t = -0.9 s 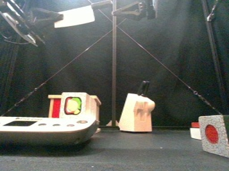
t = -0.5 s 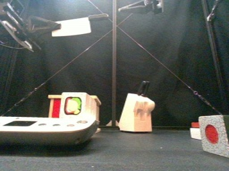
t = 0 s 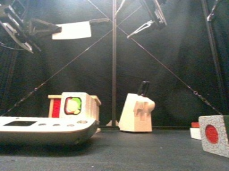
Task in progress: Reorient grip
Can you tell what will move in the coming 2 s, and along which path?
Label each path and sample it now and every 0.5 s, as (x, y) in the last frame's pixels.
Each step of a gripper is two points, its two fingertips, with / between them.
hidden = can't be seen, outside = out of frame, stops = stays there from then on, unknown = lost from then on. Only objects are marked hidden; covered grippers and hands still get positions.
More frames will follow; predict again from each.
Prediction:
toy cleaver: (76, 30) (75, 38) (75, 43) (76, 44) (77, 45)
left gripper: (62, 29)/(61, 30) (62, 36)/(61, 37) (62, 41)/(62, 41) (63, 41)/(62, 42) (64, 42)/(63, 42)
right gripper: (127, 37)/(115, 17) (119, 37)/(109, 16) (112, 40)/(104, 18) (107, 45)/(101, 25) (103, 51)/(98, 32)

